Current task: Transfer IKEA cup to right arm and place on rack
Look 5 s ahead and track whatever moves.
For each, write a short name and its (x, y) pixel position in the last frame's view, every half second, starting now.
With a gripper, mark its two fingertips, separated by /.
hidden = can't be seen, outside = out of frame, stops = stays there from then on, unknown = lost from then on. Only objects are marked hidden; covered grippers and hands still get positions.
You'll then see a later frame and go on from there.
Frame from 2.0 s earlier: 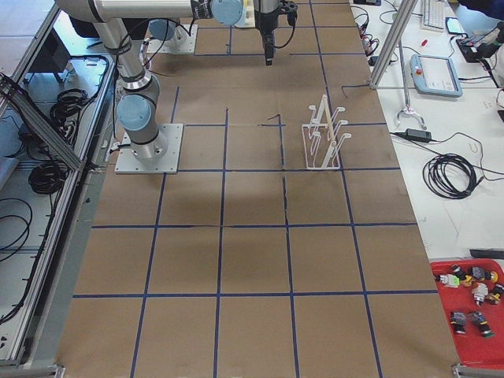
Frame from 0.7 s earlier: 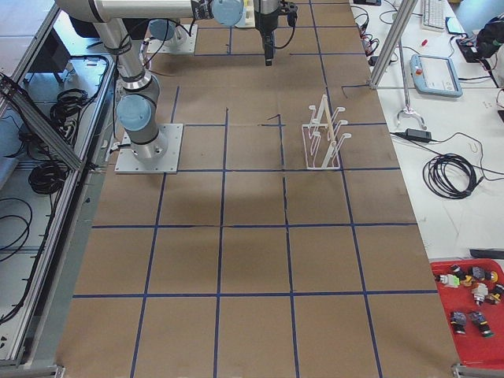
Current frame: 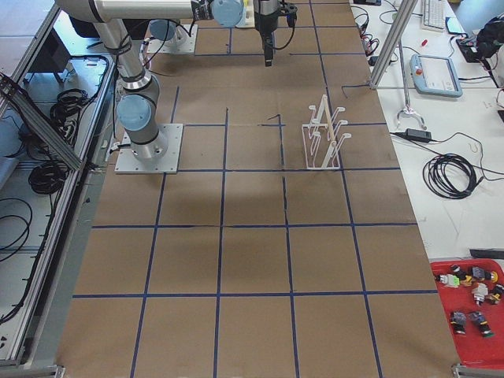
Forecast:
robot's left gripper: outside outside outside outside outside (264, 2)/(265, 11) (266, 11)/(266, 20) (266, 10)/(267, 19) (266, 15)/(267, 17) (269, 9)/(269, 9) outside
robot's right gripper: (266, 50)/(268, 65) (266, 51)/(268, 67) (270, 49)/(272, 64) (282, 45)/(282, 63) (293, 33)/(287, 55) (294, 24)/(284, 46) (288, 17)/(278, 39) (290, 13)/(283, 35) (291, 10)/(285, 33) (291, 11)/(285, 33) (296, 16)/(289, 38)

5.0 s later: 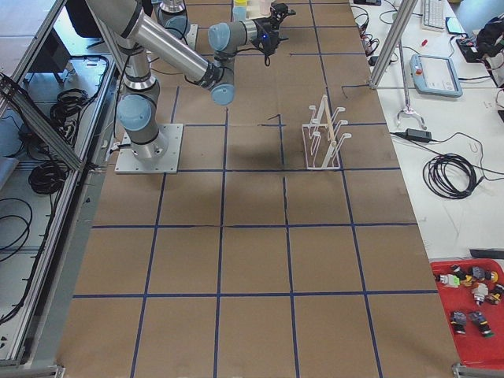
white cup: hidden hidden hidden hidden hidden (301, 8) (298, 11) (294, 16) (291, 21) (289, 23) (288, 25)
robot's left gripper: outside outside outside outside outside (300, 2)/(299, 2) (290, 12)/(290, 12) (285, 18)/(285, 18) (283, 20)/(283, 20) stops
robot's right gripper: (296, 15)/(289, 37) (298, 20)/(290, 42) (298, 21)/(290, 43) (298, 21)/(290, 43) (298, 22)/(290, 44) (298, 22)/(290, 44) (298, 23)/(290, 44) (298, 28)/(288, 48) (295, 29)/(283, 46) (293, 29)/(281, 46) (294, 24)/(281, 40)

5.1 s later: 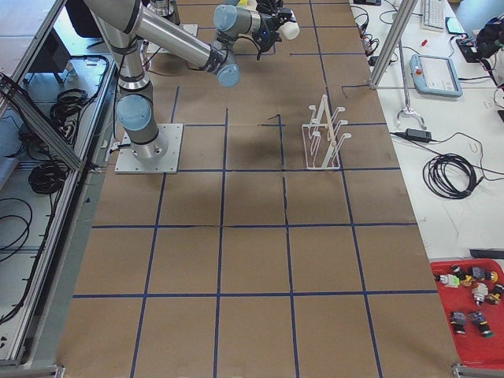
white cup: (288, 25) (289, 26) (289, 27) (289, 27) (289, 27) (289, 28) (289, 28) (292, 31) (301, 39) (313, 55) (324, 70)
robot's left gripper: (281, 23)/(280, 23) (281, 23)/(281, 23) (281, 23)/(281, 23) (281, 23)/(281, 23) (281, 23)/(281, 23) (281, 22)/(281, 22) (285, 20)/(278, 21) (290, 14)/(274, 16) (298, 2)/(284, 4) outside outside
robot's right gripper: (295, 23)/(282, 40) (298, 23)/(285, 40) (299, 23)/(286, 39) (299, 23)/(286, 40) (299, 25)/(287, 39) (298, 27)/(288, 38) (298, 26)/(289, 38) (300, 27)/(290, 39) (311, 35)/(302, 49) (319, 47)/(314, 64) (330, 62)/(329, 78)

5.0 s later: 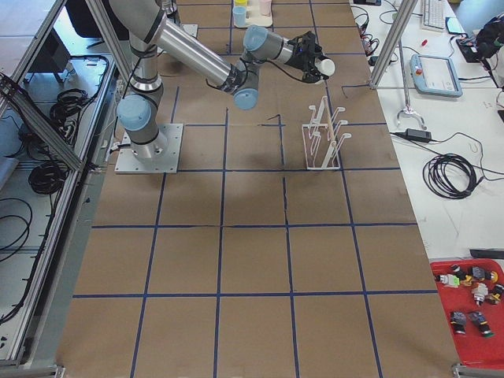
white cup: (324, 69) (334, 76) (349, 84) (349, 94) (345, 106) (340, 117) stops
robot's left gripper: outside outside outside outside outside outside outside/(241, 3) (240, 4)/(240, 12) (241, 10)/(240, 19) (241, 13)/(240, 21) (241, 17)/(240, 20)
robot's right gripper: (329, 62)/(328, 77) (348, 67)/(350, 80) (361, 79)/(365, 91) (360, 88)/(363, 100) (352, 94)/(354, 106) (347, 94)/(350, 110) (350, 86)/(354, 103) (349, 59)/(352, 78) (330, 40)/(327, 65) (313, 28)/(307, 54) (308, 20)/(300, 44)

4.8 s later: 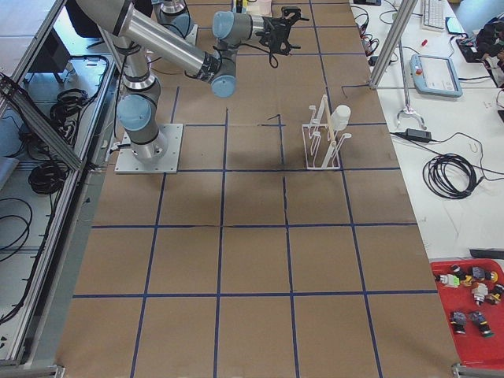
light blue cup: (239, 17) hidden hidden hidden hidden hidden hidden hidden hidden (284, 16) (284, 20)
robot's left gripper: (241, 14)/(240, 21) (242, 16)/(242, 16) outside outside outside outside outside (301, 4)/(301, 4) (285, 15)/(284, 15) (277, 21)/(276, 21) (277, 26)/(276, 26)
robot's right gripper: (308, 21)/(301, 46) (308, 13)/(300, 38) (311, 4)/(304, 30) (312, 0)/(305, 27) (312, 1)/(306, 28) outside/(303, 23) outside/(302, 26) (314, 12)/(306, 36) (315, 18)/(306, 42) (312, 26)/(303, 48) (305, 37)/(293, 57)

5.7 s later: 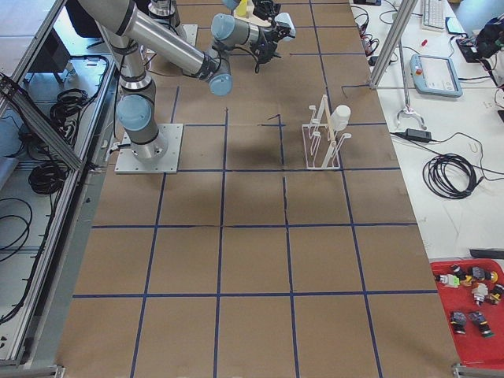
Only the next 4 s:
robot's right gripper: (294, 38)/(281, 55) (290, 29)/(278, 47) (288, 26)/(276, 44) (291, 22)/(279, 41) (296, 23)/(284, 41) (297, 24)/(284, 42) stops

